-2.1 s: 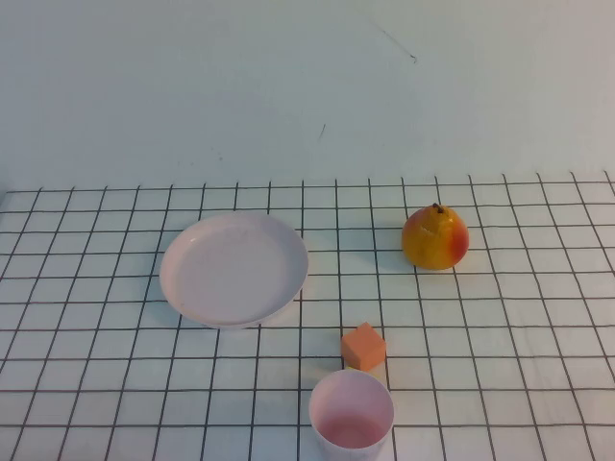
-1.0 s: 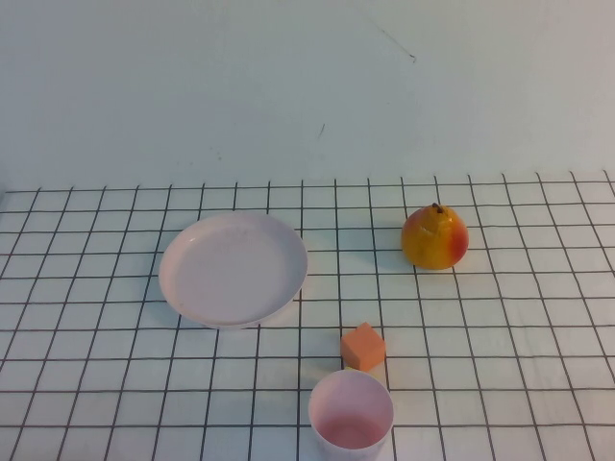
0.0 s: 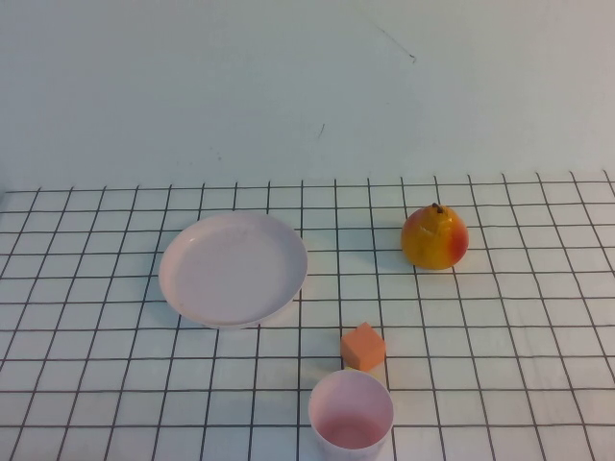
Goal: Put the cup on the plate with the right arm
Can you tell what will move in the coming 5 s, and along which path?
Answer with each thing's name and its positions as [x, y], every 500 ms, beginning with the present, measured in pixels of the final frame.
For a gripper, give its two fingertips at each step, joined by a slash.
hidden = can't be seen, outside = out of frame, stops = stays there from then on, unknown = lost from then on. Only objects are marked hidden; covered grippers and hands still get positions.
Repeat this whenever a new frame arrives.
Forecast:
robot's right gripper: outside outside outside outside outside outside outside outside outside outside [548, 373]/[548, 370]

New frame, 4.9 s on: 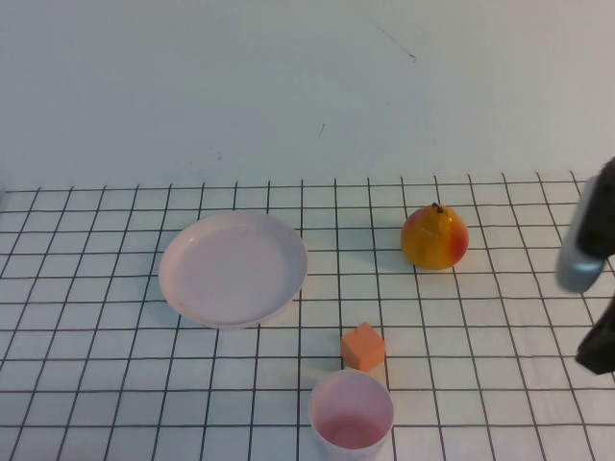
pink cup: [351, 419] [351, 419] [358, 420] [324, 359] [260, 264] [258, 257] [252, 252] [242, 248] [233, 244] [222, 242] [225, 244]
robot's right gripper: [589, 359]/[590, 357] [389, 368]/[398, 340] [375, 416]/[386, 387] [344, 369]/[345, 367] [251, 212]/[253, 210] [258, 222]/[258, 220] [260, 239]/[265, 226] [244, 202]/[253, 182] [240, 185]/[250, 165] [302, 195]/[303, 191] [457, 28]/[457, 28]

